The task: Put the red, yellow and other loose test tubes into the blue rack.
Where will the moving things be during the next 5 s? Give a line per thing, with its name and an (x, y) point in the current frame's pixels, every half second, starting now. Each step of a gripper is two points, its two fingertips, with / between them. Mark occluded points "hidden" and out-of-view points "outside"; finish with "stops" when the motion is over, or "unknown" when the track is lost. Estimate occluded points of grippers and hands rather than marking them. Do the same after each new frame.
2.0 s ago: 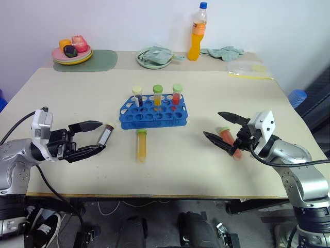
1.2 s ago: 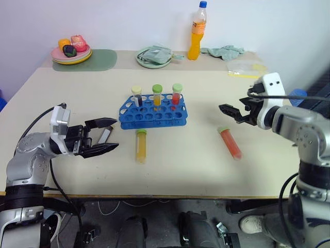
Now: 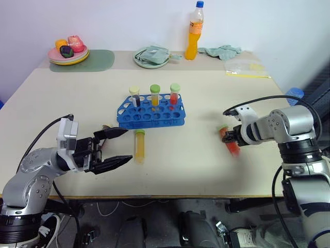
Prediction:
red test tube: (229, 141) (219, 86) (176, 95) (172, 100) (174, 101) (173, 103) (174, 110) (175, 110) (175, 110) (180, 110) (178, 110)
left gripper: (128, 130)/(133, 156) (127, 119)/(131, 145) (128, 119)/(131, 145) (126, 121)/(131, 146) (123, 120)/(127, 145) (123, 119)/(127, 144) (124, 118)/(129, 144) (123, 129)/(128, 153) (122, 132)/(129, 152) (115, 131)/(132, 142) (137, 137)/(144, 140)
right gripper: (222, 140)/(227, 134) (210, 82)/(227, 82) (169, 92)/(182, 90) (165, 98)/(176, 94) (168, 99)/(179, 95) (166, 100)/(178, 96) (163, 104)/(178, 97) (185, 107)/(205, 98) (201, 119)/(215, 98) (183, 127)/(192, 103) (179, 130)/(190, 106)

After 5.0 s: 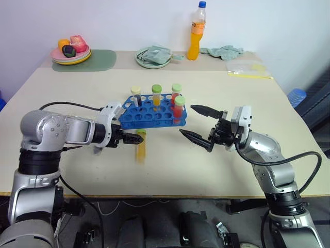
red test tube: (178, 110) (178, 110) (179, 110) (180, 110) (180, 110) (184, 111) stops
yellow test tube: (141, 146) (141, 146) (141, 138) (141, 125) (141, 112) (157, 102) (163, 103) (165, 105) (166, 107) (164, 109) (163, 110)
left gripper: (137, 137)/(144, 140) (145, 132)/(151, 142) (145, 125)/(153, 136) (142, 115)/(151, 124) (139, 105)/(148, 112) (153, 96)/(162, 103) (160, 98)/(168, 105) (163, 100)/(170, 106) (162, 102)/(171, 108) (160, 106)/(169, 110) (158, 104)/(169, 111)
right gripper: (179, 130)/(190, 106) (176, 130)/(187, 107) (180, 132)/(191, 110) (187, 135)/(199, 114) (194, 139)/(206, 118) (199, 133)/(213, 113) (201, 130)/(216, 111) (202, 128)/(217, 109) (202, 125)/(217, 106) stops

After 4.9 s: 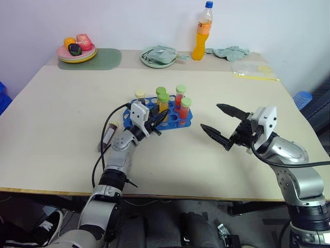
dark brown test tube: (107, 137) (106, 137) (106, 137) (107, 137) (106, 137) (107, 138) (98, 87) (124, 95) (136, 105) (142, 112) (141, 117)
left gripper: (159, 105)/(169, 110) (154, 101)/(170, 116) (103, 102)/(122, 112) (104, 128)/(108, 132) (106, 119)/(120, 129) (110, 130)/(114, 134) (100, 83)/(104, 86) (121, 90)/(131, 94) (132, 99)/(142, 104) (138, 106)/(148, 111) (135, 109)/(153, 119)
right gripper: (200, 124)/(216, 105) (200, 125)/(216, 105) (200, 128)/(213, 108) (194, 128)/(207, 107) (192, 129)/(206, 109) (192, 128)/(206, 107) (194, 141)/(204, 117) (197, 139)/(206, 116) (198, 137)/(208, 115) (199, 136)/(209, 114) (199, 134)/(210, 113)

